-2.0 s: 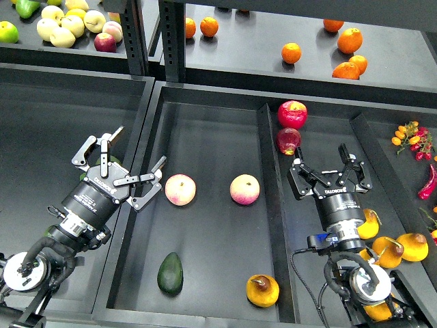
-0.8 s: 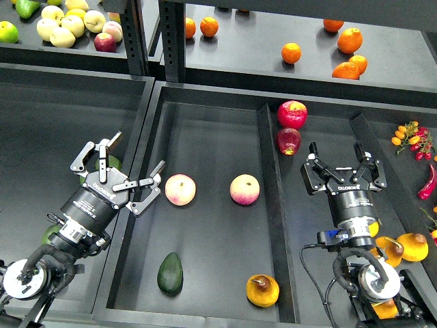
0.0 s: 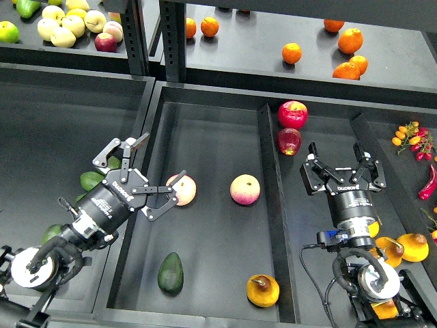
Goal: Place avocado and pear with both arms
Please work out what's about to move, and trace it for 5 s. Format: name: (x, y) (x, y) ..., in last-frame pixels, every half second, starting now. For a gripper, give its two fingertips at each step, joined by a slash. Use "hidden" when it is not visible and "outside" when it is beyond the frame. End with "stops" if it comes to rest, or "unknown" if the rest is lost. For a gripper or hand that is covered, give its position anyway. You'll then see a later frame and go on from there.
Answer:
robot's left gripper: (188, 142)/(202, 188) (182, 183)/(164, 220) (170, 202)/(136, 222) (183, 253)/(144, 259) (190, 267)/(151, 268) (184, 256)/(147, 259) (183, 263)/(146, 265) (187, 270)/(151, 272) (182, 269)/(146, 270) (180, 271)/(144, 273) (176, 269)/(145, 271)

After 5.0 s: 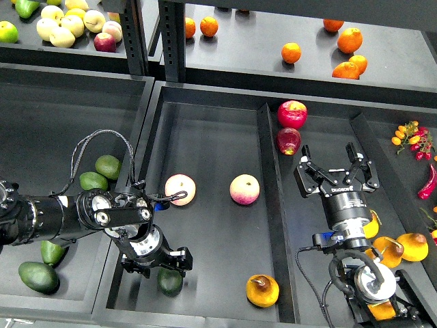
dark green avocado: (171, 274) (171, 274) (171, 276) (172, 279) (174, 280) (188, 267) (183, 258) (183, 258) (86, 231) (83, 234) (78, 246)
robot's left gripper: (176, 270)/(145, 271) (177, 269)/(148, 271) (178, 275)/(151, 278) (175, 276)/(155, 280) (176, 278)/(166, 280) (189, 265)/(178, 267) (149, 225)/(138, 228) (112, 208)/(101, 213) (87, 227)/(76, 232) (82, 236)/(69, 241) (79, 245)/(64, 250)

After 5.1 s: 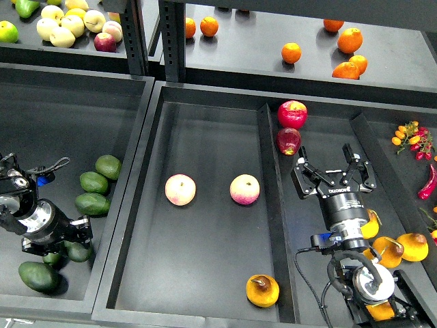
robot's left gripper: (78, 245)/(63, 250) (82, 240)/(53, 250) (84, 233)/(50, 245) (99, 157)/(74, 183) (148, 103)/(150, 144) (155, 88)/(185, 127) (139, 105)/(171, 139) (155, 135)/(184, 170) (122, 133)/(157, 164) (119, 139)/(154, 170) (120, 139)/(155, 170)
robot's right gripper: (342, 152)/(302, 155) (341, 153)/(302, 155) (341, 153)/(302, 155) (340, 153)/(301, 156) (298, 160)/(262, 172) (299, 186)/(270, 212) (308, 211)/(284, 241) (319, 256)/(303, 292) (309, 274)/(296, 312) (292, 267)/(280, 304) (278, 270)/(268, 306)

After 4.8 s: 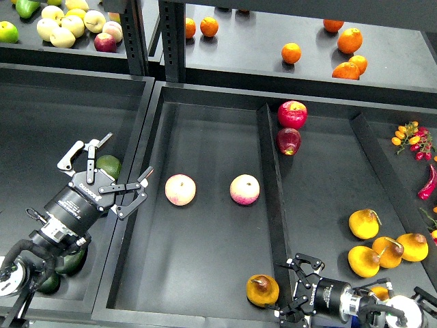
yellow-orange pear: (262, 290) (262, 290) (262, 290) (262, 289) (266, 271) (300, 230) (317, 221) (317, 269) (321, 287) stops
robot's left gripper: (119, 139)/(154, 170) (120, 139)/(155, 170) (120, 138)/(155, 170) (120, 138)/(155, 170) (122, 139)/(157, 171) (124, 141)/(159, 173) (124, 141)/(159, 173) (125, 141)/(160, 173) (129, 143)/(163, 175) stops
robot's right gripper: (283, 268)/(272, 304) (271, 276)/(262, 305) (265, 279)/(260, 295) (262, 284)/(260, 292) (270, 244)/(266, 251) (321, 215)/(315, 221) (334, 255)/(329, 263) (320, 272)/(314, 281) (327, 279)/(320, 290) (334, 270)/(318, 297) (332, 210)/(308, 233)

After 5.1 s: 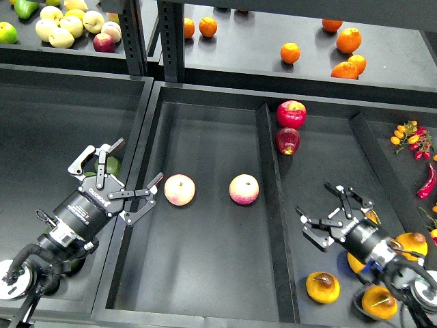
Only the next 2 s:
robot's left gripper: (130, 144)/(164, 177) (123, 153)/(157, 184) (60, 142)/(102, 163) (41, 161)/(86, 175) (55, 164)/(98, 180)
robot's right gripper: (325, 186)/(298, 206) (297, 135)/(265, 151) (311, 136)/(277, 152) (354, 148)/(314, 153) (328, 156)/(292, 160)

